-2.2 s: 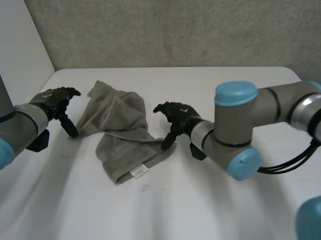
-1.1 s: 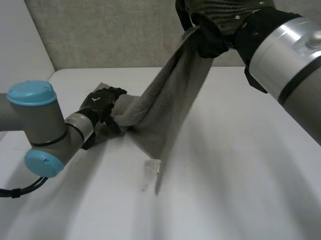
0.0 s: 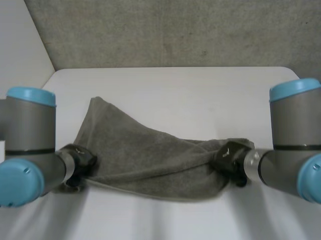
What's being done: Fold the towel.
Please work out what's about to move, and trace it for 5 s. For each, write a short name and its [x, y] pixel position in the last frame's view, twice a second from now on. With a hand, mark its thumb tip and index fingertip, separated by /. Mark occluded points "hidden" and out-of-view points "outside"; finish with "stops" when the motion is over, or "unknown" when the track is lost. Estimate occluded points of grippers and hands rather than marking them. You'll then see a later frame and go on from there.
gray towel: [148, 161] [155, 143] [162, 124] [167, 114] [168, 117] [169, 119] [171, 120] [173, 121] [171, 141] [179, 84] [179, 109]
left robot hand: [85, 181]/[94, 170] [93, 166]/[100, 156] [101, 151]/[106, 142] [103, 143]/[108, 133] [97, 147]/[104, 133] [91, 150]/[99, 133] [85, 145]/[92, 131] [79, 137]/[84, 130] [51, 168]/[58, 161] [76, 71]/[82, 67] [71, 97]/[76, 91]
right robot hand: [220, 171]/[212, 163] [237, 153]/[230, 145] [255, 136]/[248, 127] [267, 127]/[261, 118] [273, 131]/[267, 122] [279, 135]/[273, 127] [281, 137]/[275, 129] [283, 139]/[277, 131] [295, 153]/[286, 146] [290, 26]/[283, 16] [292, 70]/[284, 60]

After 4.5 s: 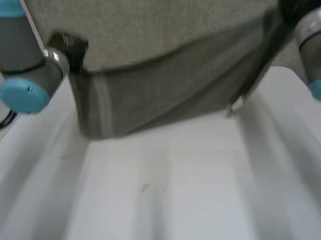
gray towel: [179, 84] [179, 109] [179, 134] [180, 127] [183, 73] [173, 128] [176, 154] [180, 116] [182, 55] [172, 143] [178, 155]
left robot hand: [76, 71]/[82, 67] [71, 97]/[76, 91] [66, 122]/[71, 115] [65, 119]/[69, 113] [69, 76]/[74, 70] [58, 147]/[64, 140] [60, 156]/[65, 149] [69, 108]/[75, 101] [71, 57]/[77, 50] [57, 176]/[64, 170] [61, 149]/[67, 143]
right robot hand: [290, 26]/[283, 16] [292, 70]/[284, 60] [293, 113]/[284, 105] [289, 119]/[281, 110] [278, 68]/[270, 58] [289, 139]/[280, 130] [290, 151]/[281, 142] [281, 109]/[273, 99] [283, 61]/[276, 51] [288, 175]/[278, 167] [286, 142]/[276, 131]

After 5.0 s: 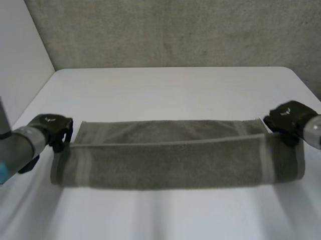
gray towel: [178, 155] [177, 151] [176, 147] [178, 144] [194, 146] [208, 153] [168, 158] [166, 160] [163, 161] [159, 163] [157, 164]
left robot hand: [61, 149]/[67, 143] [72, 143]/[76, 124] [83, 138]/[84, 105] [92, 134]/[92, 91] [95, 137]/[95, 94] [93, 137]/[93, 93] [99, 137]/[99, 92] [120, 142]/[124, 94] [116, 146]/[119, 98] [111, 150]/[114, 102] [108, 153]/[111, 104]
right robot hand: [286, 142]/[276, 131] [282, 150]/[270, 131] [278, 158]/[265, 131] [279, 161]/[266, 133] [300, 143]/[293, 133] [273, 120]/[266, 112] [142, 161]/[130, 157] [205, 161]/[187, 125] [175, 168]/[160, 145] [144, 174]/[133, 164] [126, 178]/[117, 176]

